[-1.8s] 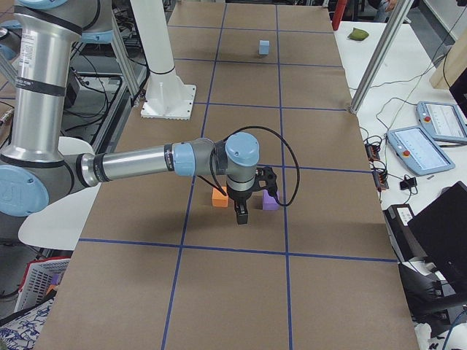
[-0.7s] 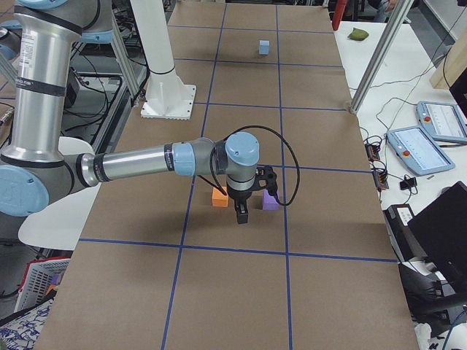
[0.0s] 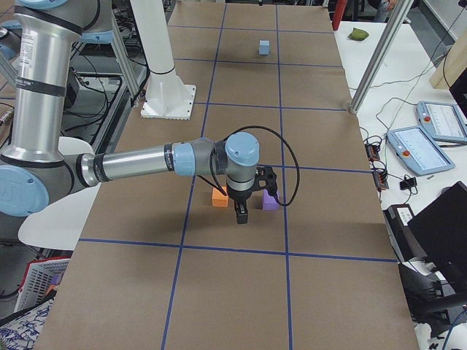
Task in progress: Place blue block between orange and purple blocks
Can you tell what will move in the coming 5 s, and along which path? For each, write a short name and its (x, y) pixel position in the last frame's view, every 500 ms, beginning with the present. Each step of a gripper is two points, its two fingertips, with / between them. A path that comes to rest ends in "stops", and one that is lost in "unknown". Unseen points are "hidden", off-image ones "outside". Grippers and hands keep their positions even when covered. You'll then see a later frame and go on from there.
light blue block: (264, 47) (264, 47) (264, 47) (264, 47) (264, 52) (265, 63) (266, 73) (257, 90) (252, 99) stops
robot's left gripper: (263, 0)/(258, 6) (262, 25)/(259, 31) (261, 41)/(259, 46) (263, 44)/(261, 50) (262, 48)/(260, 54) (266, 52)/(265, 56) (264, 70)/(264, 75) (255, 88)/(255, 94) (249, 99)/(249, 105) (252, 95)/(251, 105) (266, 69)/(263, 78)
robot's right gripper: (236, 197)/(240, 220) (236, 196)/(241, 220) (236, 196)/(241, 220) (236, 196)/(241, 220) (236, 196)/(241, 220) (236, 196)/(241, 220) (236, 196)/(241, 219) (236, 196)/(240, 220) (236, 196)/(241, 220) (237, 195)/(242, 218) (245, 182)/(251, 204)

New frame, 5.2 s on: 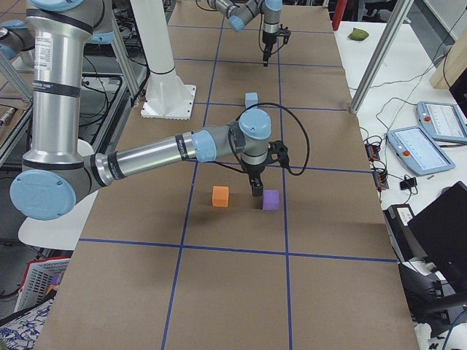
light blue block: (251, 101) hidden hidden hidden (251, 101) (251, 101) (252, 101) (253, 113) (253, 126) (253, 146) (251, 175)
robot's left gripper: (269, 55)/(265, 63) (277, 18)/(270, 25) outside outside stops
robot's right gripper: (251, 167)/(257, 188) (256, 126)/(259, 144) (248, 97)/(248, 111) (249, 90)/(250, 102) (250, 92)/(251, 103) (250, 96)/(251, 107) (250, 100)/(251, 107) (256, 102)/(256, 109) (255, 116)/(256, 124) (250, 145)/(251, 155) (248, 175)/(248, 186)

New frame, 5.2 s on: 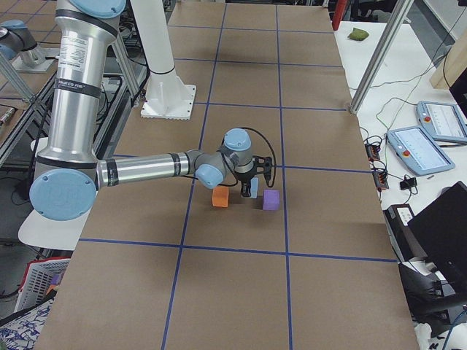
robot's right gripper: (249, 182)/(248, 194) (249, 193)/(247, 204) (246, 194)/(245, 205) (245, 187)/(244, 205) (246, 182)/(245, 201) (248, 198)/(252, 219) (241, 208)/(246, 232) (241, 212)/(245, 236) stops

